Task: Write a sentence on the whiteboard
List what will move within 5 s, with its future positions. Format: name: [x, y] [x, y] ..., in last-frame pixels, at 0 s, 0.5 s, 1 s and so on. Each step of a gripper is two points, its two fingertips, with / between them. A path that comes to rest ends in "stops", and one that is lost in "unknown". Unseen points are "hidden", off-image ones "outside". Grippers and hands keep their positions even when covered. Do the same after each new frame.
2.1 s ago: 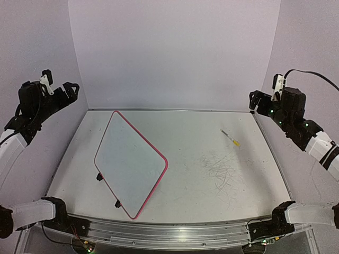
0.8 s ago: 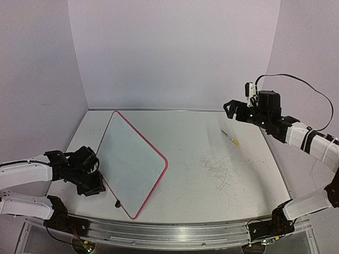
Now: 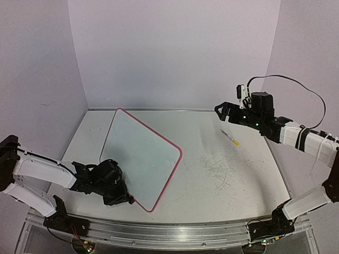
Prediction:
pink-framed whiteboard: [139, 159] [150, 152] [154, 149] [155, 149] [155, 149] [158, 148] [164, 144] [168, 139] [171, 137] stops
robot's left gripper: [128, 199]/[129, 199] [144, 191]/[145, 190] [144, 188]/[147, 187] [131, 187]/[140, 183] [109, 169]/[127, 169] [124, 165]/[134, 167] [135, 172]/[140, 173] [156, 174]/[161, 175] [161, 175]/[172, 178] [148, 136]/[166, 140] [126, 120]/[146, 120]
robot's right gripper: [215, 109]/[231, 112] [212, 127]/[226, 129] [204, 149]/[211, 148] [187, 151]/[191, 152] [186, 142]/[191, 142] [189, 139]/[193, 140] [197, 127]/[204, 128] [215, 111]/[231, 115] [204, 131]/[220, 129] [194, 168]/[204, 164] [194, 164]/[198, 163]

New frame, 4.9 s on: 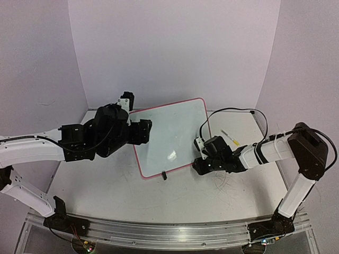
white marker pen: [229, 137] [229, 137] [229, 137] [229, 137] [229, 137] [229, 137] [229, 137] [229, 137] [229, 136] [233, 118] [235, 88]
yellow marker cap: [236, 143] [236, 143] [236, 143] [236, 143] [236, 143] [236, 143] [236, 143] [236, 143] [236, 143] [237, 128] [235, 103]
robot's left gripper: [130, 123]/[151, 124] [117, 114]/[138, 114] [117, 114]/[140, 115] [103, 99]/[126, 96] [102, 93]/[125, 91] [108, 94]/[131, 93] [110, 94]/[135, 93] [108, 95]/[132, 94] [116, 96]/[139, 95] [137, 87]/[159, 87] [178, 94]/[190, 93]
robot's right gripper: [194, 165]/[199, 164] [196, 172]/[196, 172] [195, 171]/[203, 169] [193, 164]/[196, 163] [193, 167]/[195, 166] [192, 171]/[201, 169] [225, 126]/[245, 129] [228, 115]/[241, 116] [224, 134]/[232, 132] [228, 131]/[229, 131] [233, 77]/[234, 77]

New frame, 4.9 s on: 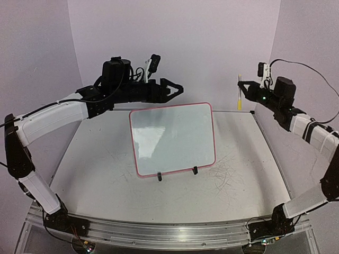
white marker pen: [239, 90] [208, 76] [199, 76] [190, 84] [191, 93] [192, 98] [192, 100] [194, 105] [194, 108] stops
yellow marker cap: [239, 105] [204, 95] [193, 95] [181, 101] [179, 109] [178, 113] [178, 115] [180, 119] [179, 122] [179, 123] [178, 125]
robot's left gripper: [170, 92]/[183, 91] [196, 103]/[206, 105] [195, 97]/[197, 97] [184, 103]/[185, 104] [180, 116]/[181, 117] [180, 116]/[181, 117] [180, 117]/[181, 118] [182, 121]/[183, 123] [181, 124]/[182, 126] [180, 126]/[181, 128] [180, 127]/[180, 129]
robot's right gripper: [238, 84]/[239, 84] [208, 65]/[208, 66] [201, 68]/[201, 68] [193, 81]/[203, 80] [192, 101]/[200, 96] [188, 108]/[190, 106] [191, 111]/[192, 107] [186, 111]/[185, 107] [184, 114]/[184, 112] [183, 117]/[183, 115] [183, 118]/[183, 118]

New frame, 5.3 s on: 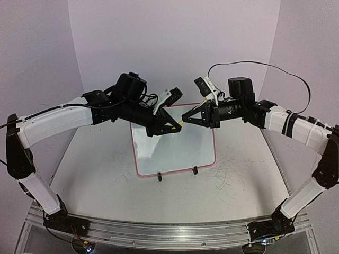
white marker pen: [192, 112] [208, 104] [231, 94] [236, 93] [235, 93] [234, 93] [235, 100] [218, 106] [201, 105] [182, 103] [159, 109]
yellow marker cap: [177, 125] [165, 125] [149, 125] hidden hidden hidden [102, 167] stops
robot's left gripper: [179, 128]/[180, 130] [174, 132]/[175, 133] [130, 120]/[132, 121] [101, 154]/[103, 154] [100, 168]/[102, 168] [98, 168]/[104, 167] [91, 151]/[108, 146] [98, 130]/[110, 124] [119, 126]/[123, 122] [132, 130]/[134, 128] [135, 131]/[135, 130]
robot's right gripper: [183, 119]/[183, 119] [193, 115]/[193, 114] [223, 94]/[224, 94] [229, 93]/[230, 93] [227, 92]/[228, 92] [226, 94]/[227, 94] [227, 102]/[228, 102] [210, 110]/[211, 110] [191, 104]/[192, 104] [175, 105]/[176, 104] [150, 112]/[151, 111]

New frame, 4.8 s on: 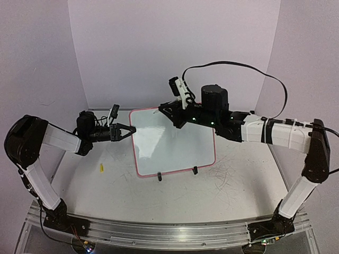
white marker pen: [167, 106] [150, 112] [149, 110] [148, 111] [147, 116] [148, 116] [149, 115] [148, 115] [150, 113] stops
robot's right gripper: [160, 107]/[162, 107] [142, 116]/[143, 115] [141, 114]/[142, 113] [140, 115]/[141, 114] [139, 120]/[140, 119] [141, 119]/[142, 118] [142, 118]/[143, 117] [141, 118]/[142, 118] [142, 116]/[143, 115] [143, 116]/[144, 115] [145, 113]/[146, 112]

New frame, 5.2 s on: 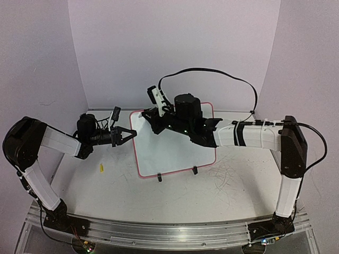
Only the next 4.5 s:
white marker pen: [150, 110] [148, 111] [147, 114] [147, 117] [147, 120] [148, 121] [149, 117] [149, 115] [148, 116] [147, 117]
robot's right gripper: [143, 114]/[144, 113] [140, 114]/[141, 114] [140, 116]/[141, 115] [140, 116]/[142, 115] [141, 122]/[142, 122] [142, 124]/[143, 123] [143, 115]/[144, 114] [141, 117]/[142, 116] [140, 118]/[142, 118] [140, 120]/[142, 120]

